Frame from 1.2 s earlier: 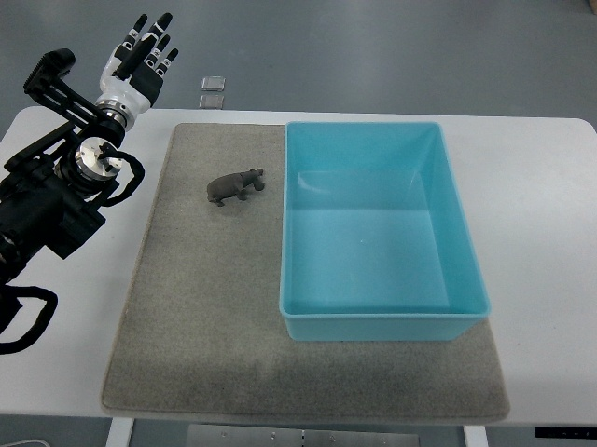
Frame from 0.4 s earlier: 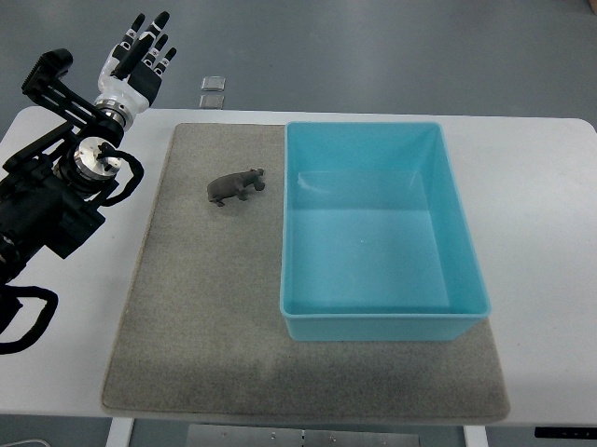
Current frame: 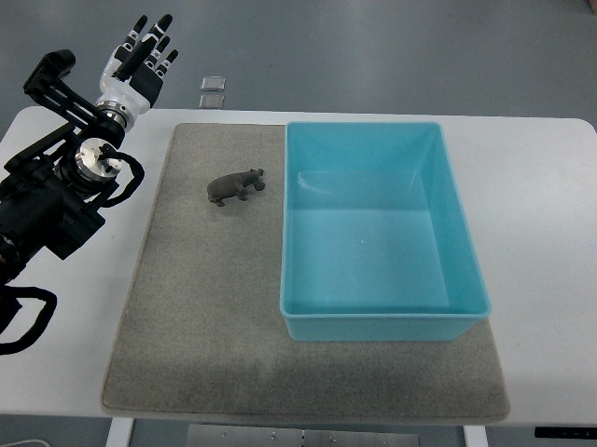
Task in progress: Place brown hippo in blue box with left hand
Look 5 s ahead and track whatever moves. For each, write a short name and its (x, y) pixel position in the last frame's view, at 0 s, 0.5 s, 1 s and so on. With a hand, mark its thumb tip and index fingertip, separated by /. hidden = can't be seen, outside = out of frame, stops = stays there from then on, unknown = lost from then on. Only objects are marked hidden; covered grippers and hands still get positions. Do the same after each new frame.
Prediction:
brown toy hippo: (236, 186) (236, 186) (236, 186) (236, 186) (236, 186) (236, 186) (236, 186) (236, 187) (237, 189) (243, 167) (263, 123)
five-fingered robot hand: (169, 17)/(145, 17) (170, 19)/(143, 15) (194, 70)/(181, 42) (224, 132)/(228, 78) (233, 168)/(249, 105) (229, 188)/(255, 128) (232, 203)/(263, 146) (239, 210)/(267, 161) (242, 205)/(262, 177) (249, 181)/(268, 155) (269, 138)/(289, 109)

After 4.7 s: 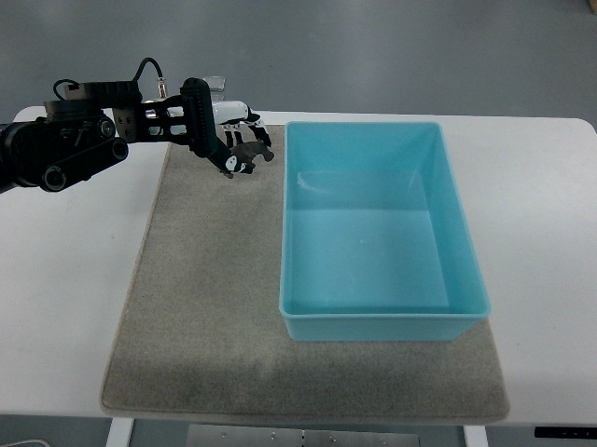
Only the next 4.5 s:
brown toy hippo: (245, 156) (274, 100) (334, 125) (342, 153) (364, 181) stops
five-fingered robot hand: (252, 170)/(271, 144) (280, 117)/(301, 86) (339, 142)/(361, 111) (346, 170)/(369, 141) (339, 180)/(374, 127) (323, 143)/(354, 76) (273, 76)/(260, 31) (233, 32)/(200, 4) (209, 19)/(189, 2) (189, 10)/(178, 0)

